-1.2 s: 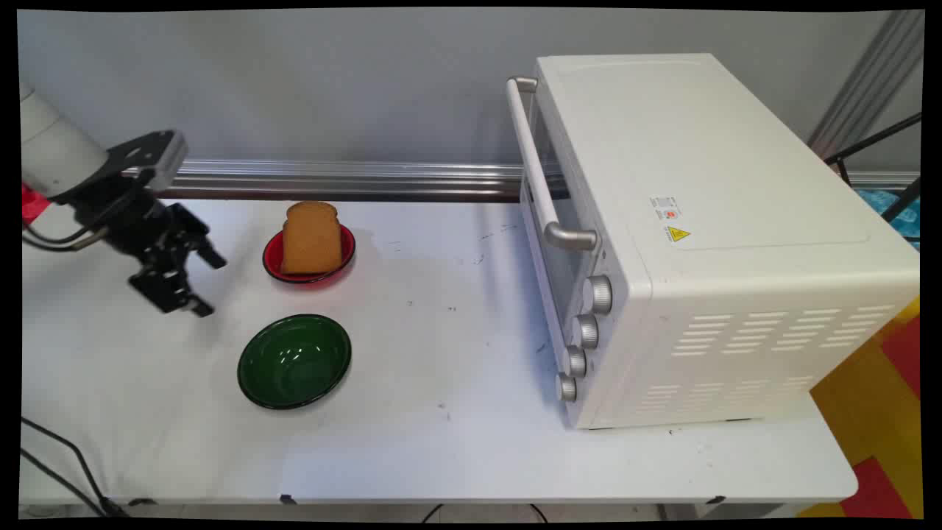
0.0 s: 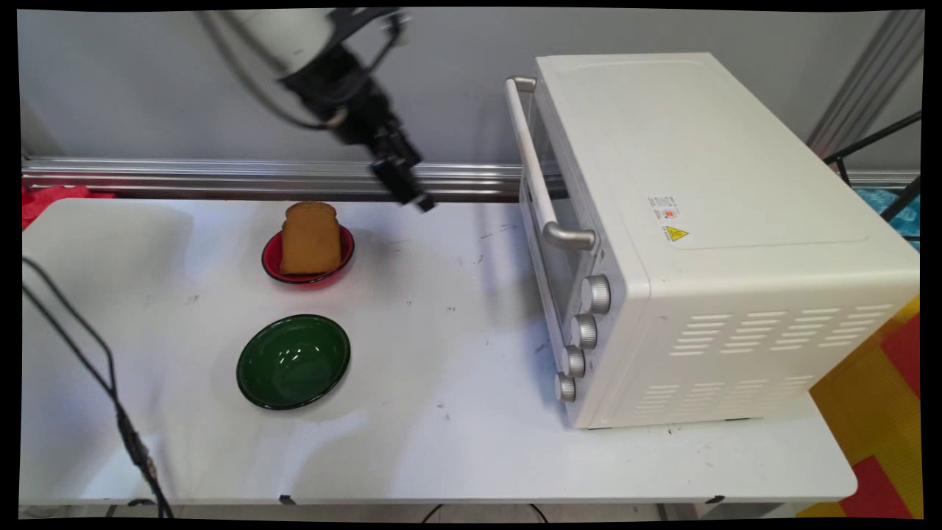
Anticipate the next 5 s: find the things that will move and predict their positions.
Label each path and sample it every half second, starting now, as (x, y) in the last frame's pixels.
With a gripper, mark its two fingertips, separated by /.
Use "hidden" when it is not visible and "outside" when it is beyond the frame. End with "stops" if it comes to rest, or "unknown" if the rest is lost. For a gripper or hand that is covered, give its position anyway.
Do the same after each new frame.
white oven door with glass window: (548, 216) (548, 216) (548, 216) (548, 216) (548, 216) (548, 216) (545, 217) (535, 217) (522, 220) (503, 228) (489, 236)
black robot gripper: (430, 208)/(418, 160) (460, 177)/(452, 140) (491, 146)/(485, 119) (520, 118)/(517, 101) (530, 128)/(524, 109) (539, 137)/(532, 117) (540, 147)/(531, 127) (518, 159)/(508, 139) (491, 172)/(481, 152) (458, 188)/(450, 168) (436, 204)/(429, 185)

